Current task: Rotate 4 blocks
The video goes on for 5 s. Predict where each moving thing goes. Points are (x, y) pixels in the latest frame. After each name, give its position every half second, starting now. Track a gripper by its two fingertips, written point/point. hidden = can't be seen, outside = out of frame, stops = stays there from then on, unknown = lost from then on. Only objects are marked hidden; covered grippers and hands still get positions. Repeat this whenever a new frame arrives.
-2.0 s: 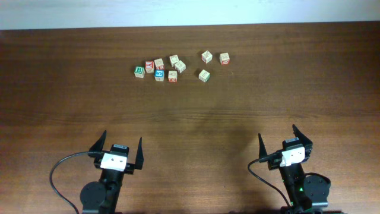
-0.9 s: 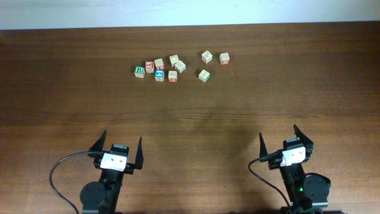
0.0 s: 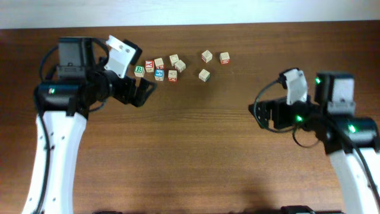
green B wooden block: (140, 72) (140, 72) (140, 72) (151, 88) (162, 103) (173, 119) (173, 119) (173, 119) (172, 119) (169, 119) hidden
blue 5 wooden block: (159, 75) (159, 75) (159, 75) (159, 75) (159, 75) (159, 75) (172, 92) (184, 109) (187, 116) stops
red-sided wooden block: (173, 76) (173, 76) (173, 76) (173, 76) (173, 76) (173, 76) (173, 76) (173, 76) (173, 76) (173, 76) (180, 87)
robot's left gripper: (127, 68)/(154, 84) (102, 74)/(129, 68) (134, 64)/(151, 66) (136, 72)/(143, 73) (168, 121)/(180, 123) (151, 59)/(166, 61) (158, 73)/(164, 74) (194, 117)/(200, 119) (179, 109)/(194, 115) (166, 64)/(182, 65) (169, 77)/(176, 78)
robot's right gripper: (251, 108)/(277, 102) (205, 69)/(223, 73) (210, 88)/(230, 88) (210, 88)/(230, 88) (211, 88)/(232, 88) (210, 88)/(232, 88) (214, 89)/(235, 88) (245, 71)/(268, 77) (245, 73)/(268, 79) (245, 73)/(268, 79) (255, 74)/(274, 78)

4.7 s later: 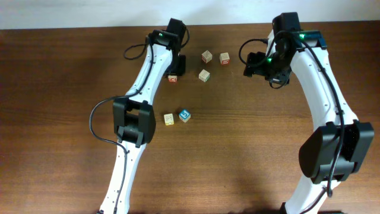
red Y wooden block: hidden hidden (150, 64) hidden (150, 64) (145, 65) (138, 67) (120, 91) (120, 112) (159, 118) (160, 123)
red-sided wooden block: (173, 76) (185, 94) (197, 113) (199, 116) stops
robot's left gripper: (169, 72)/(180, 72) (171, 71)/(178, 71) (199, 113)/(205, 115) (183, 64)/(204, 67) (154, 46)/(176, 45) (139, 56)/(157, 58) (137, 58)/(144, 59) (120, 92)/(128, 92) (115, 106)/(123, 105) (153, 110)/(160, 109) (149, 113)/(160, 112)
robot's right gripper: (245, 73)/(268, 79) (291, 90)/(322, 96) (293, 95)/(326, 101) (292, 94)/(325, 100) (288, 92)/(321, 97) (286, 92)/(319, 97) (287, 92)/(318, 97) (299, 128)/(334, 134) (297, 129)/(331, 135) (289, 119)/(323, 125) (289, 118)/(322, 124)

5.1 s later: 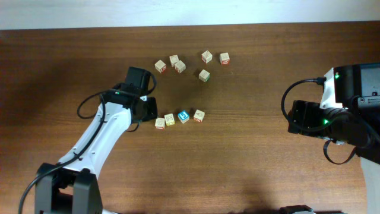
green B wooden block: (169, 119) (169, 119) (169, 119) (172, 118) (176, 117) (175, 118) (175, 124) stops
red Y wooden block: (160, 124) hidden (160, 121) (164, 120) (167, 118) (166, 119) (167, 125) stops
blue 5 wooden block: (183, 117) (183, 117) (183, 117) (184, 116) (185, 116) (183, 117) (185, 124) stops
red-sided wooden block: (199, 116) (199, 116) (199, 116) (199, 116) (198, 116) (192, 115) (193, 124) stops
robot's left gripper: (144, 112)/(147, 111) (160, 127)/(160, 127) (150, 121)/(150, 121) (163, 119)/(163, 119) (164, 118)/(164, 118) (163, 118)/(163, 118) (162, 124)/(165, 125) (135, 96)/(137, 95) (125, 96)/(126, 95) stops
robot's right gripper: (289, 116)/(322, 122) (289, 116)/(322, 121) (286, 112)/(318, 117) (255, 95)/(281, 98) (210, 108)/(210, 108) (197, 113)/(197, 113) (199, 123)/(201, 123) (179, 108)/(184, 107) (176, 117)/(181, 116) (166, 115)/(166, 115) (165, 118)/(165, 118)

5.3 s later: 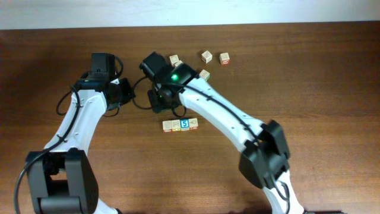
green B wooden block: (176, 125) hidden hidden hidden (176, 125) (178, 125) (179, 125) (179, 125) (178, 125) (174, 124) (168, 122)
blue 5 wooden block: (185, 124) hidden hidden hidden (185, 124) (186, 124) (187, 124) (188, 124) (186, 124) (182, 121) (174, 119)
red-sided wooden block: (194, 124) hidden hidden hidden (194, 124) (195, 124) (196, 124) (197, 124) (195, 123) (191, 120) (183, 116)
robot's left gripper: (125, 97)/(127, 96) (125, 97)/(126, 97) (125, 97)/(126, 97) (125, 97)/(126, 97) (146, 116)/(146, 116) (163, 126)/(163, 126) (163, 124)/(163, 124) (166, 124)/(166, 124) (165, 123)/(165, 123) (162, 123)/(162, 123) (157, 124)/(157, 124)
robot's right gripper: (162, 104)/(163, 104) (196, 118)/(196, 118) (186, 137)/(187, 136) (186, 133)/(186, 133) (221, 113)/(221, 113) (211, 115)/(211, 115) (209, 117)/(209, 117) (209, 118)/(209, 118) (201, 123)/(201, 123) (196, 119)/(196, 119) (188, 114)/(188, 114)

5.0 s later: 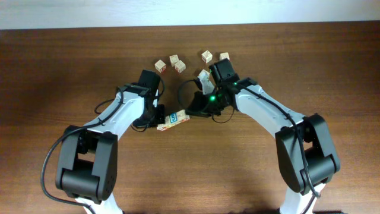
blue 5 wooden block: (174, 119) (172, 119) (169, 120) (166, 120) stops
red-sided wooden block: (183, 116) (177, 116) (171, 116) (166, 117) stops
robot's left gripper: (157, 124)/(157, 124) (162, 125)/(162, 125) (160, 117)/(160, 117) (146, 108)/(146, 108) (146, 108)/(146, 108) (119, 71)/(122, 71) (98, 78)/(133, 82) (97, 78)/(132, 82) (97, 78)/(132, 82) (94, 94)/(128, 97) (98, 132)/(131, 136)
robot's right gripper: (186, 114)/(187, 114) (174, 115)/(174, 115) (170, 116)/(170, 116) (164, 113)/(165, 113) (161, 111)/(164, 111) (220, 95)/(235, 91) (300, 156)/(343, 148) (275, 127)/(308, 127) (269, 129)/(300, 129) stops

